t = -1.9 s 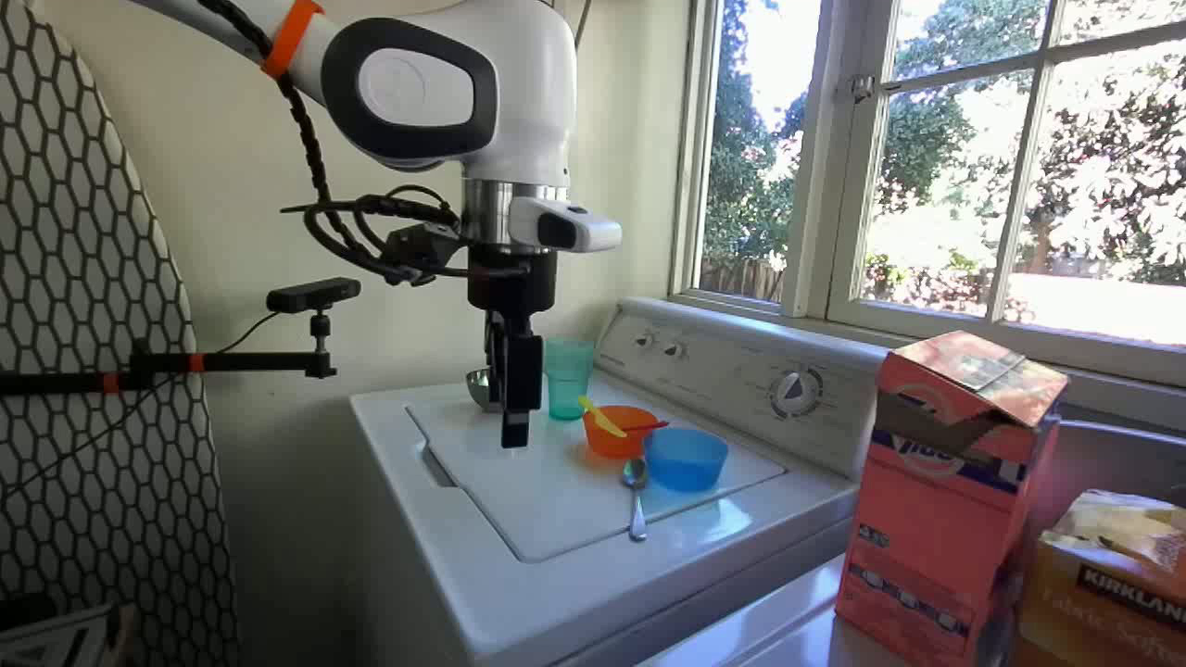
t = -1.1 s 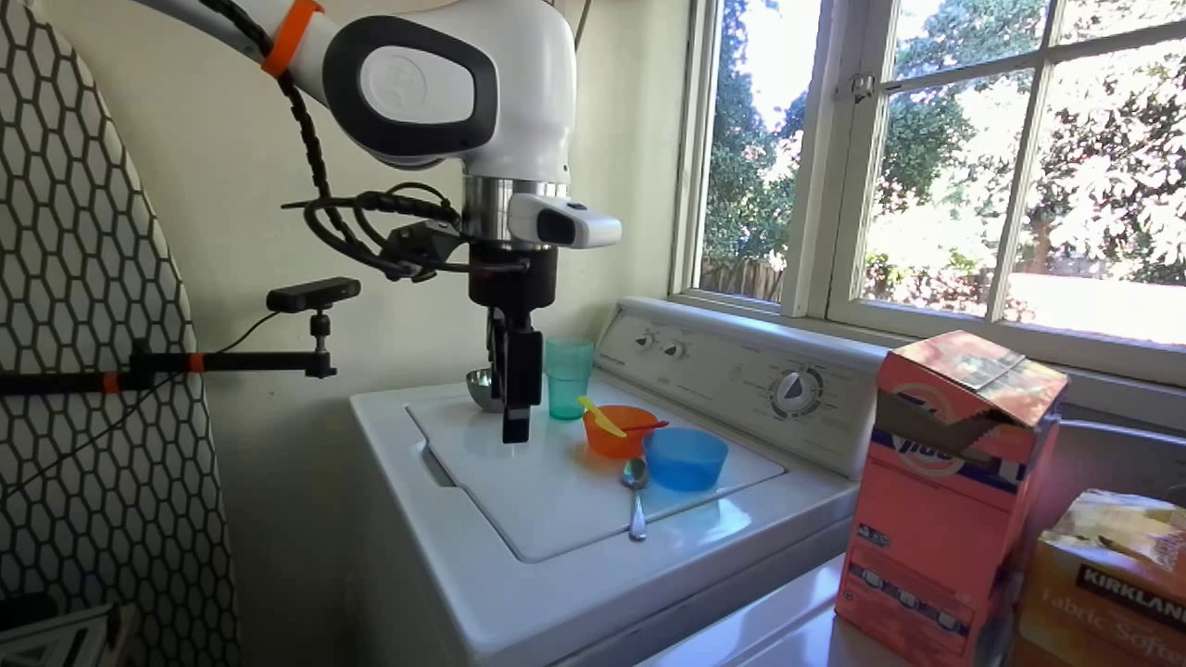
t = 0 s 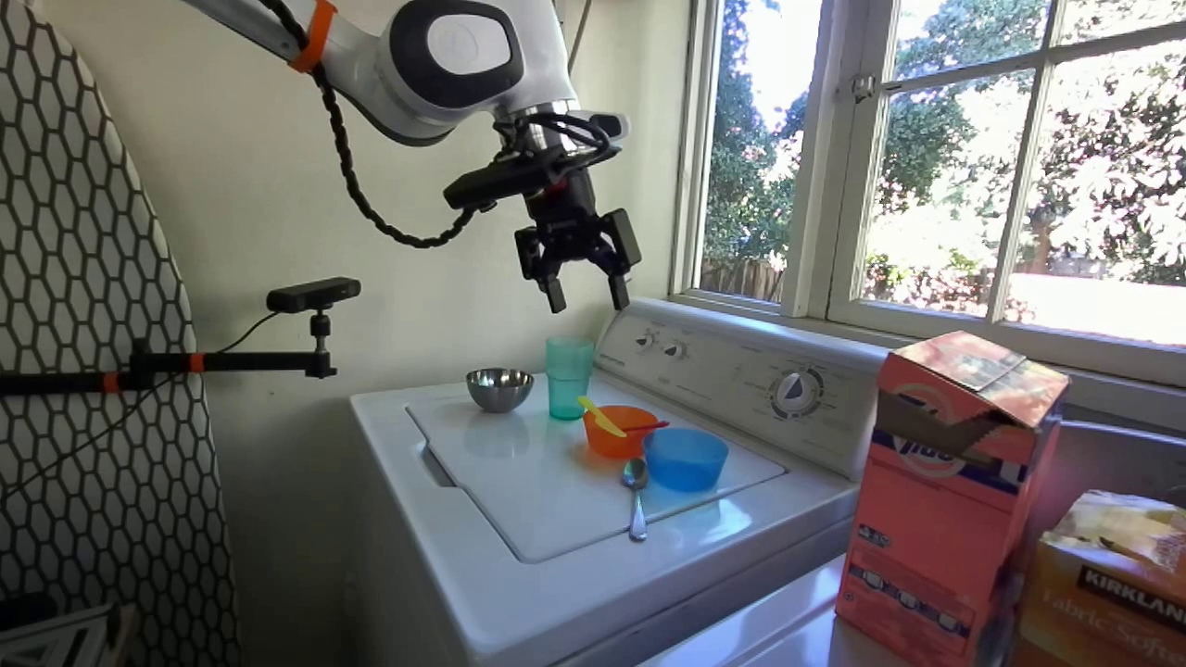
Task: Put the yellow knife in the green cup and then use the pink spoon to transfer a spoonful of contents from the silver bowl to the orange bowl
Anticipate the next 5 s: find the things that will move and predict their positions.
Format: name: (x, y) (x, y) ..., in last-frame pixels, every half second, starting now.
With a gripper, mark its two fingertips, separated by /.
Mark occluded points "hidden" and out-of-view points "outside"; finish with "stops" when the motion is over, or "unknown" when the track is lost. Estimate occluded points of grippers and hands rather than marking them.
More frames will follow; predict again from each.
yellow plastic knife: (604, 421) (604, 421) (604, 421) (604, 421) (604, 421) (604, 421) (604, 421) (604, 421) (606, 408) (610, 390) (613, 371)
gripper: (620, 307)/(562, 310) (617, 302)/(555, 309) (601, 296)/(539, 309) (605, 303)/(546, 318) (613, 360)/(561, 377) (611, 381)/(563, 397) (599, 389)/(558, 405) (600, 396)/(565, 410) (593, 407)/(580, 412) (596, 401)/(585, 406) (599, 360)/(587, 365)

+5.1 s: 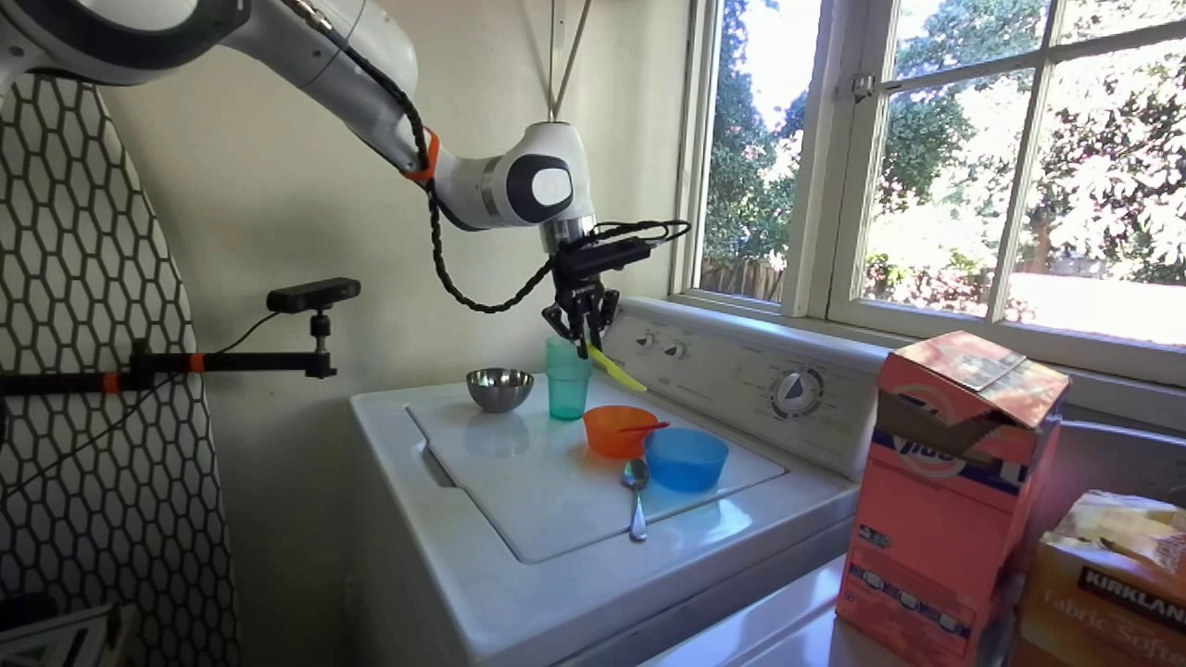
yellow plastic knife: (613, 369) (582, 316) (539, 280) (524, 286) (536, 287) (549, 285) (560, 300) (558, 322) (555, 345) (564, 353) (562, 369)
gripper: (597, 353)/(585, 357) (576, 289)/(563, 292) (525, 238)/(513, 241) (510, 258)/(499, 261) (517, 255)/(506, 258) (537, 246)/(526, 249) (558, 264)/(547, 266) (553, 282)/(542, 283) (553, 309)/(542, 308) (569, 318)/(558, 317) (580, 317)/(554, 313)

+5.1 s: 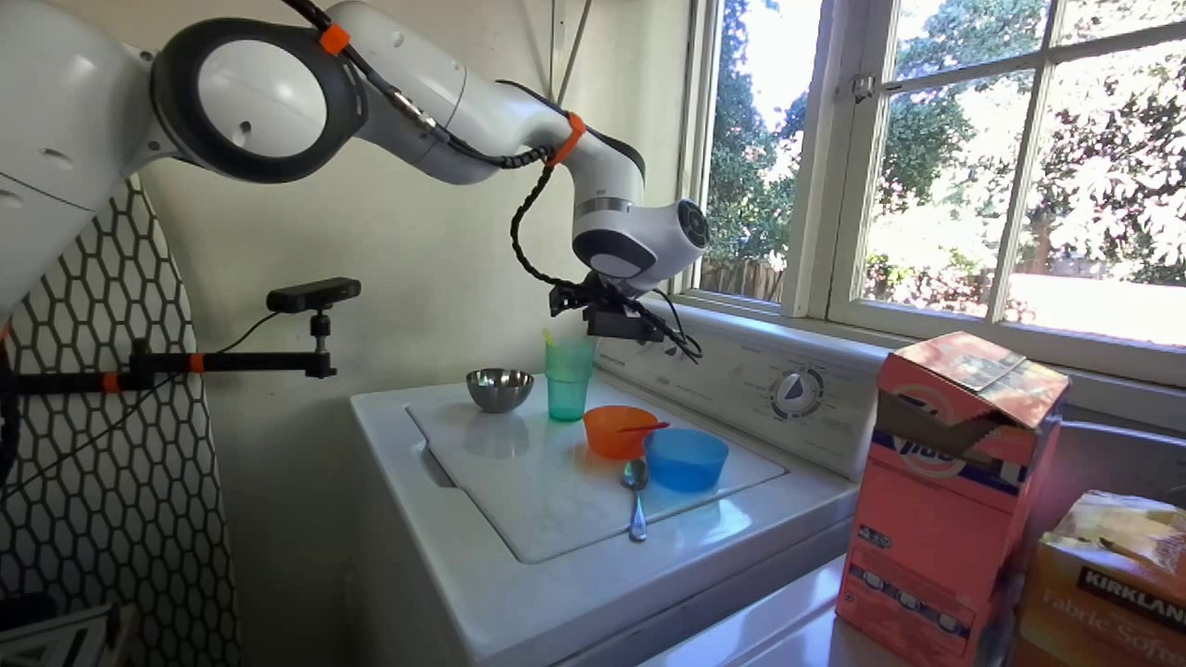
gripper: (582, 315)/(554, 311) (623, 289)/(578, 289) (640, 286)/(592, 296) (641, 290)/(591, 301) (664, 341)/(607, 347) (654, 393)/(597, 398) (653, 398)/(597, 404) (681, 399)/(630, 409) (685, 410)/(648, 421) (674, 424)/(665, 427) (672, 428)/(669, 429)

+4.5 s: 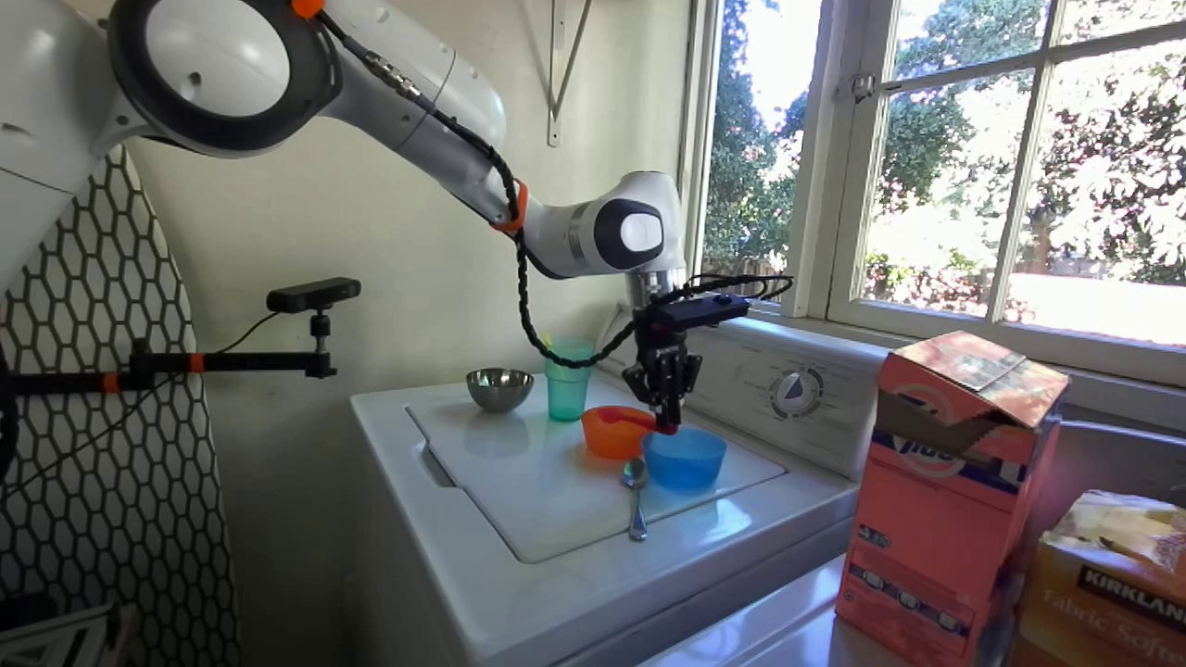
pink plastic spoon: (637, 422) (639, 424) (641, 426) (638, 427) (635, 427) (632, 422) (632, 410) (649, 355) (618, 344) (576, 343) (534, 343)
gripper: (675, 423)/(664, 427) (671, 429)/(669, 429) (679, 409)/(653, 420) (672, 407)/(631, 423) (662, 427)/(632, 439) (654, 428)/(644, 432) (656, 407)/(645, 411) (679, 349)/(668, 355) (627, 321)/(616, 327) (557, 344)/(545, 349) (556, 339)/(545, 345)

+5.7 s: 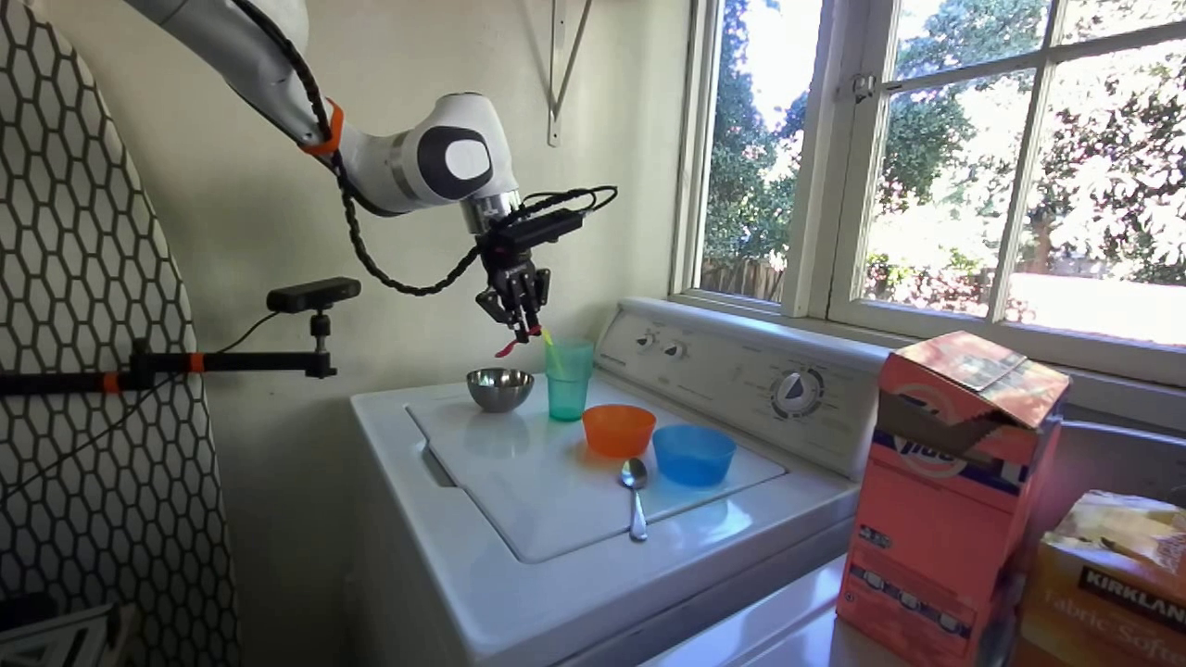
pink plastic spoon: (517, 343) (527, 360) (526, 365) (523, 370) (521, 374) (512, 376) stops
gripper: (536, 336)/(525, 342) (548, 346)/(538, 352) (544, 355)/(534, 362) (547, 355)/(539, 362) (545, 358)/(538, 365) (531, 364)/(525, 371) (522, 373)/(515, 378) stops

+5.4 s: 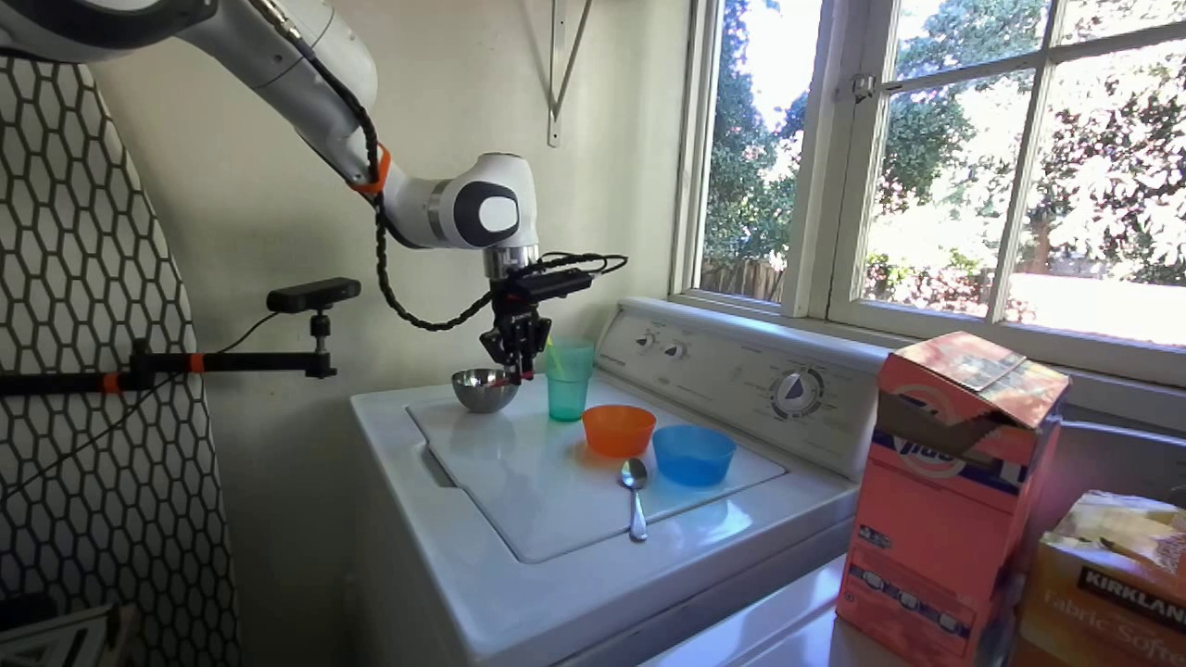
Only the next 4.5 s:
pink plastic spoon: (506, 380) (506, 380) (506, 375) (510, 367) (519, 372) (528, 377) (540, 383) (570, 391) (584, 394) (587, 395)
gripper: (528, 379)/(517, 383) (529, 379)/(519, 383) (527, 374)/(517, 379) (529, 372)/(519, 376) (531, 374)/(521, 378) (539, 383)/(528, 387) (560, 391)/(549, 395) (593, 400)/(580, 403) (597, 402)/(584, 404) (620, 406)/(606, 408)

